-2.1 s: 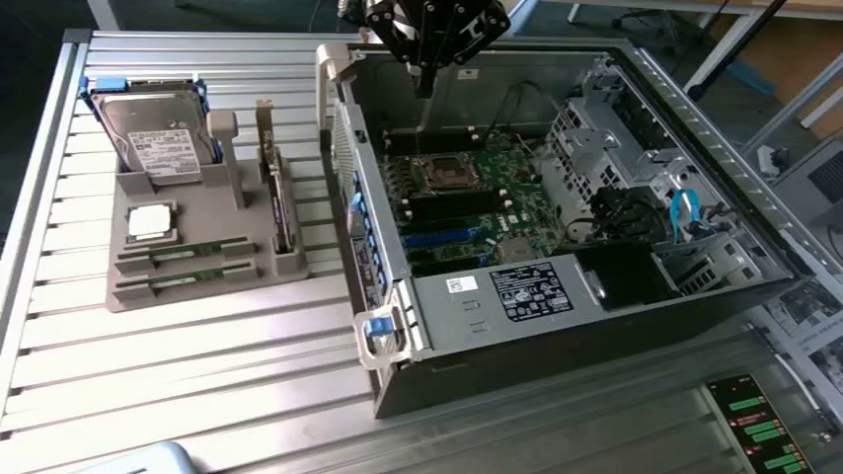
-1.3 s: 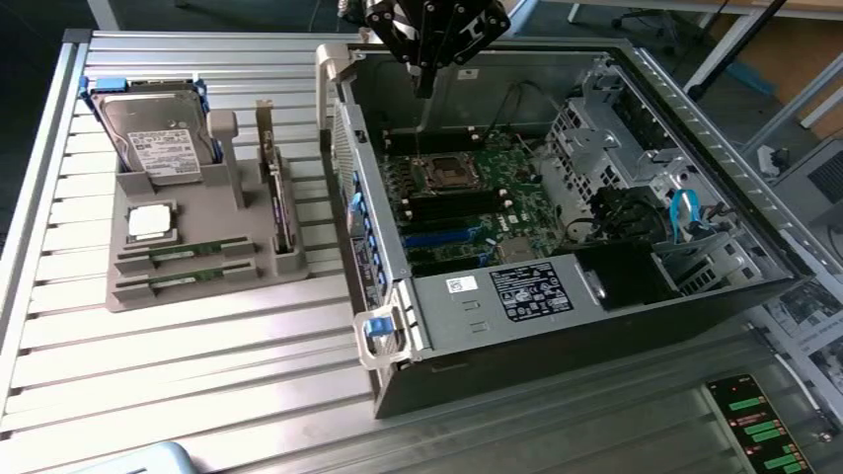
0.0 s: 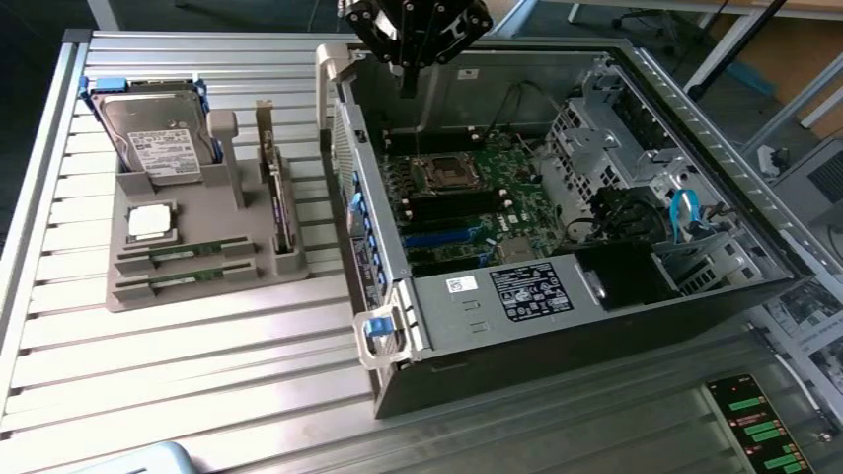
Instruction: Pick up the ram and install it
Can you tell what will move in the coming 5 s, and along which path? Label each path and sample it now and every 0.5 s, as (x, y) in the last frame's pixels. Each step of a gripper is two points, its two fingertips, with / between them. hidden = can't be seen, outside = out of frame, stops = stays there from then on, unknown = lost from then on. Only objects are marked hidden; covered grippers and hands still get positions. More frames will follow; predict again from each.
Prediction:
gripper: (403, 92)/(403, 92) (392, 92)/(391, 92) (378, 92)/(378, 92) (364, 93)/(364, 93) (348, 93)/(348, 93) (330, 94)/(329, 94) (309, 94)/(309, 94) (288, 95)/(288, 95) (264, 96)/(263, 96) (240, 97)/(239, 97) (218, 97)/(217, 97)

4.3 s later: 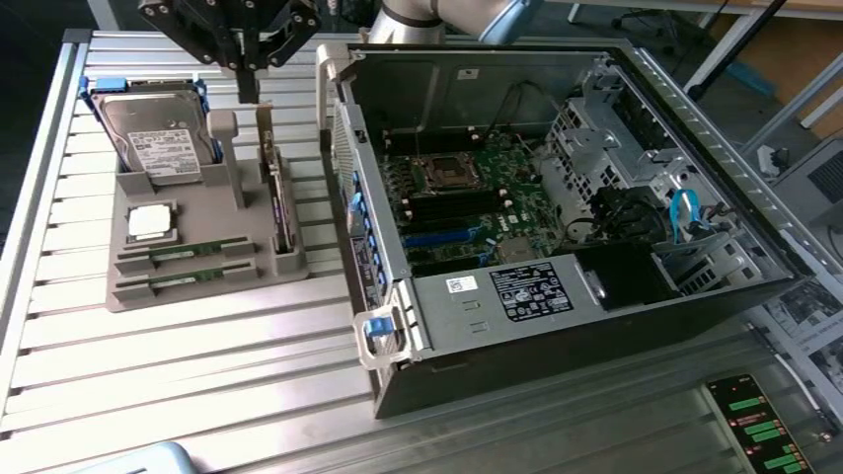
gripper: (249, 96)/(248, 96) (227, 97)/(226, 97) (203, 98)/(202, 98) (179, 99)/(178, 99) (155, 99)/(154, 99) (153, 100)/(152, 100) (153, 100)/(152, 100) (152, 101)/(152, 100) (152, 110)/(151, 110) (151, 118)/(150, 118) (151, 121)/(150, 121)

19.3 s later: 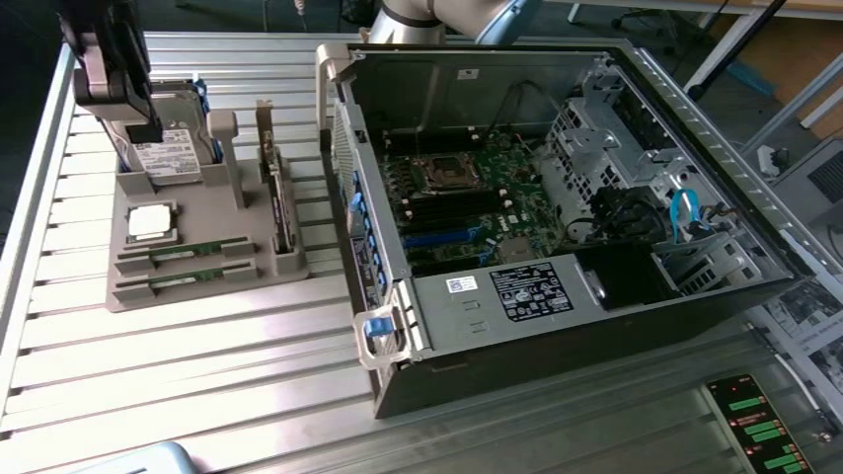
gripper: (150, 133)/(150, 133) (151, 135)/(151, 135) (153, 139)/(153, 140) (155, 144)/(155, 144) (156, 148)/(156, 148) (158, 151)/(158, 152) (159, 155)/(159, 155) (161, 159)/(161, 160) (163, 164)/(163, 165) (165, 169)/(165, 170) (167, 175)/(167, 175)

